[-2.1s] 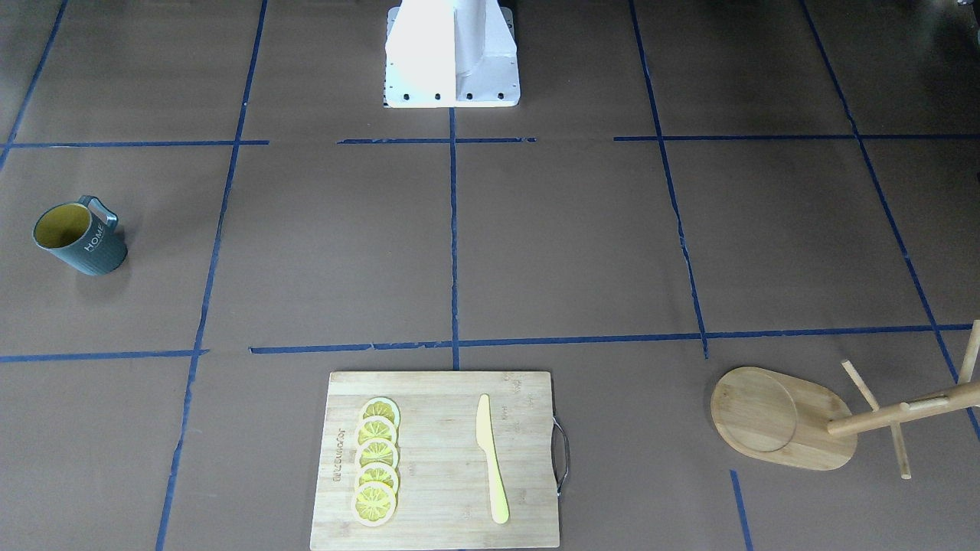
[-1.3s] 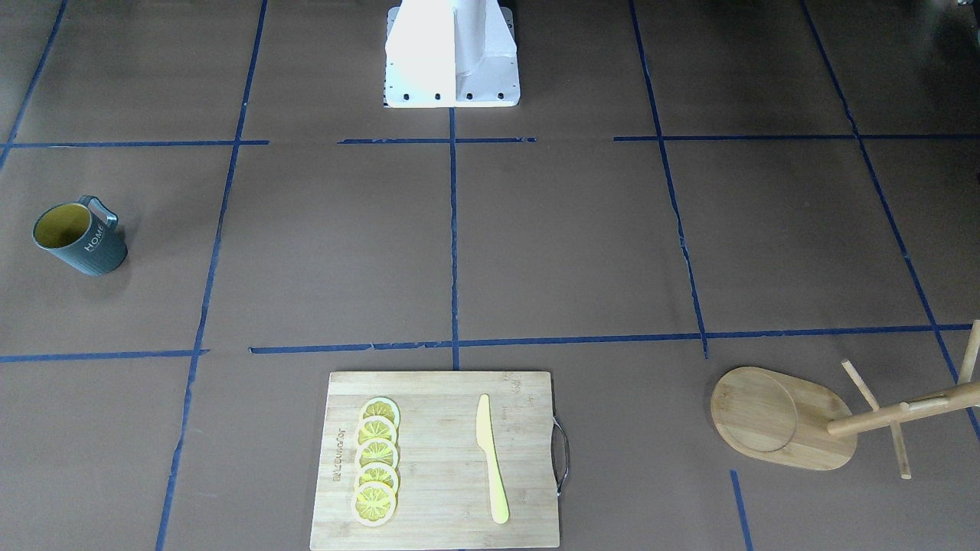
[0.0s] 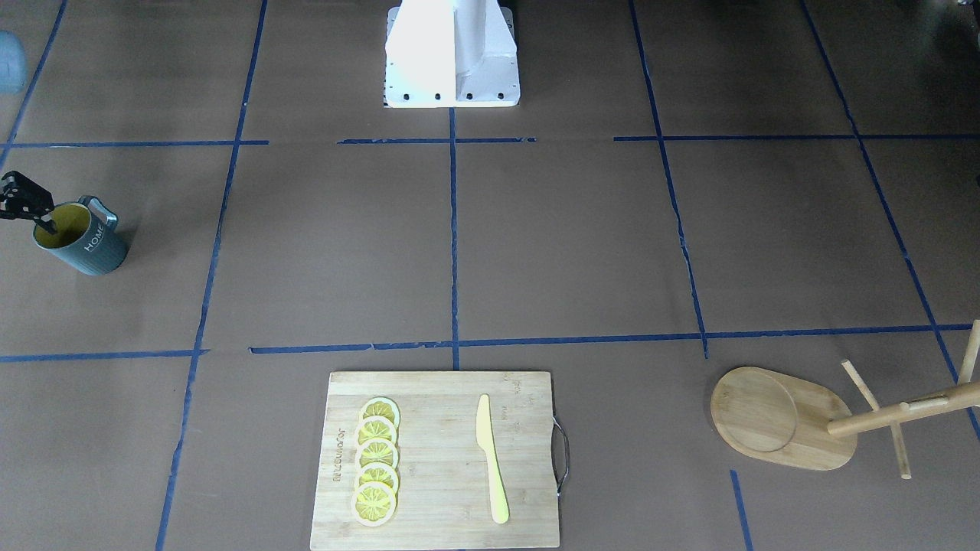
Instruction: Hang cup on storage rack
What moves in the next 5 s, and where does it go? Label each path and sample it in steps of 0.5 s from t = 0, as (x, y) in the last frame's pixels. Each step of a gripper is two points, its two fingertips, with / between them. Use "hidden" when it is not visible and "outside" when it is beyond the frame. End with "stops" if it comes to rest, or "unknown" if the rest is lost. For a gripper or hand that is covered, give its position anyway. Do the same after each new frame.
blue mug: (83, 237) (83, 237) (83, 237) (87, 240) (95, 245) (142, 238) (205, 228) (311, 219) (368, 221) (425, 223) (453, 222)
robot's right gripper: (55, 232)/outside (70, 233)/(7, 256) (80, 236)/(19, 259) (86, 247)/(31, 268) (71, 257)/(63, 260) (81, 245)/(78, 246) (177, 240)/(174, 241) (310, 225)/(308, 225) (399, 217)/(396, 218) (427, 226)/(424, 226) (432, 224)/(430, 224)

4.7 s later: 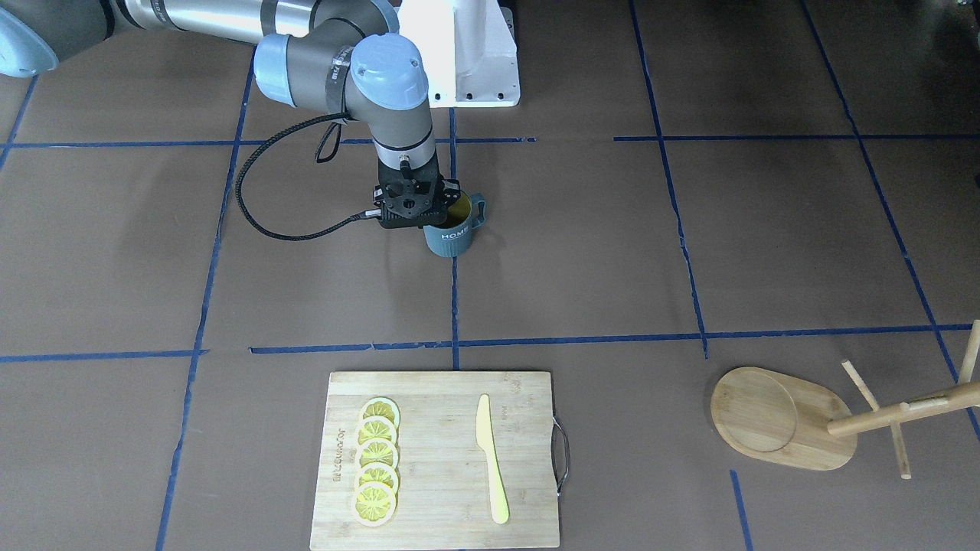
robot's left gripper: outside/(976, 184) outside/(976, 184) outside/(976, 184) outside/(976, 183) outside/(977, 185) outside/(978, 187) outside outside outside/(936, 210) (836, 264)/(789, 223) (698, 260)/(662, 215)
robot's right gripper: (431, 225)/(429, 225) (439, 223)/(424, 224) (447, 212)/(395, 216) (380, 228)/(315, 235) (185, 267)/(111, 285) outside outside outside stops

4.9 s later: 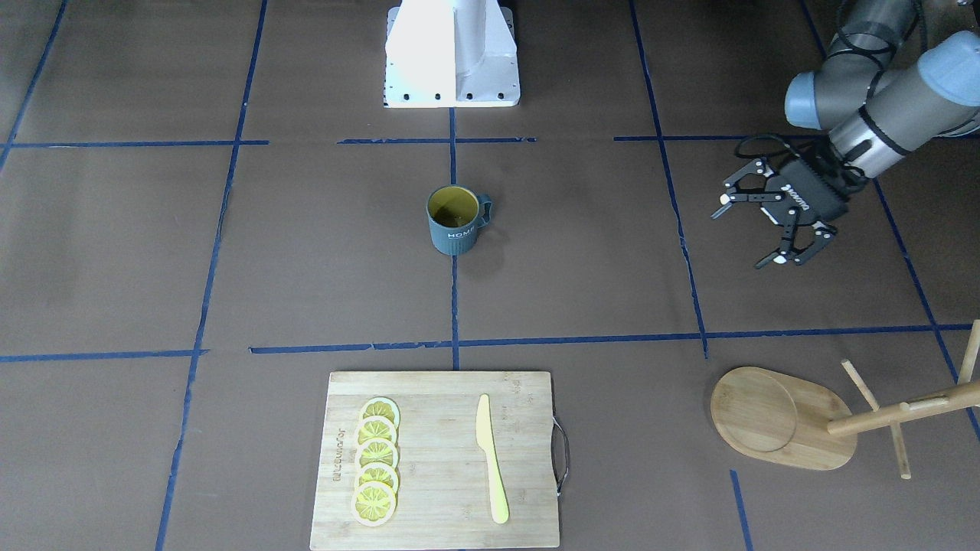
blue mug: (456, 220) (456, 220) (456, 220) (456, 220) (456, 220) (456, 220) (456, 220) (456, 220) (455, 218) (453, 216) (478, 237)
robot's left gripper: (735, 263)/(696, 218) (610, 244)/(579, 200) (530, 218)/(503, 177) (503, 216)/(476, 178) (492, 217)/(466, 179) (489, 223)/(462, 186) (489, 229)/(465, 198) (482, 225)/(468, 208) (474, 218)/(467, 209) (464, 203)/(456, 194) (483, 225)/(473, 217)

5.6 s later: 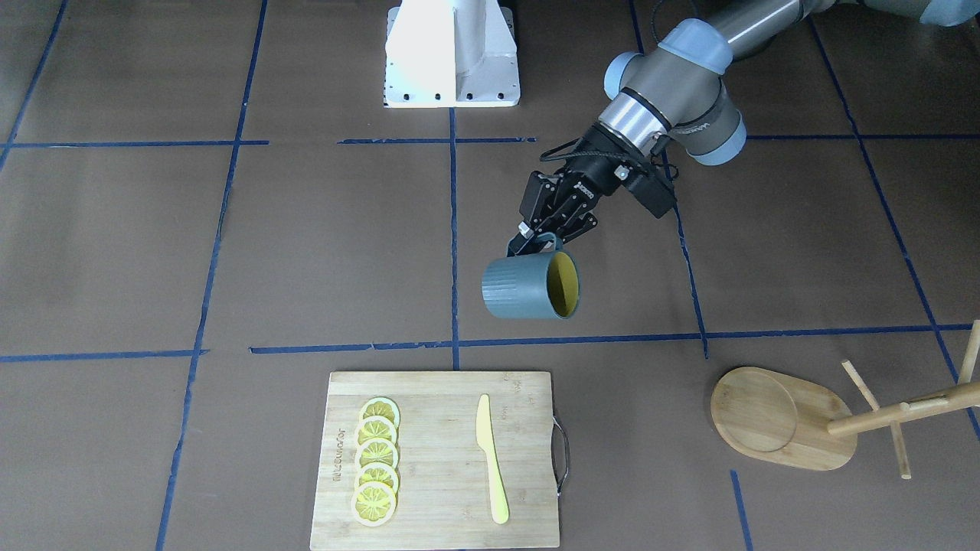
blue mug: (531, 283) (616, 316) (700, 349) (774, 375) (836, 394) (870, 396) (880, 386) (885, 389) (888, 397) (891, 404) (895, 411)
robot's left gripper: (523, 257)/(515, 252) (586, 284)/(583, 284) (652, 304)/(659, 309) (768, 347)/(785, 355) (827, 364)/(847, 372) (848, 355)/(867, 362) (860, 347)/(879, 354) (868, 349)/(887, 356) (875, 349)/(894, 355) (877, 352)/(896, 358) (859, 343)/(925, 365)

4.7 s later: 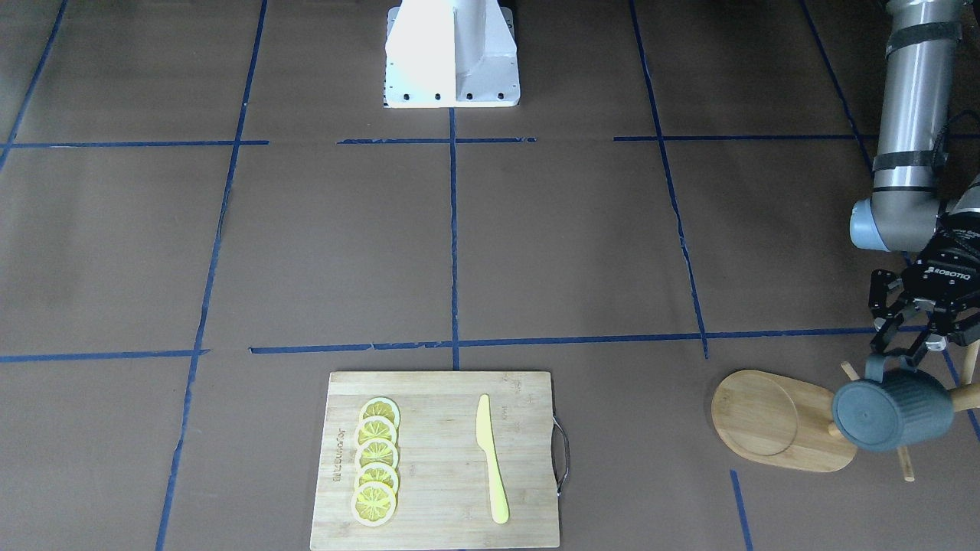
robot's left gripper: (874, 352)/(901, 362) (853, 337)/(935, 365) (844, 324)/(919, 349) (863, 306)/(899, 320) (924, 309)/(925, 305) (956, 324)/(930, 308) outside/(974, 331) outside outside outside outside

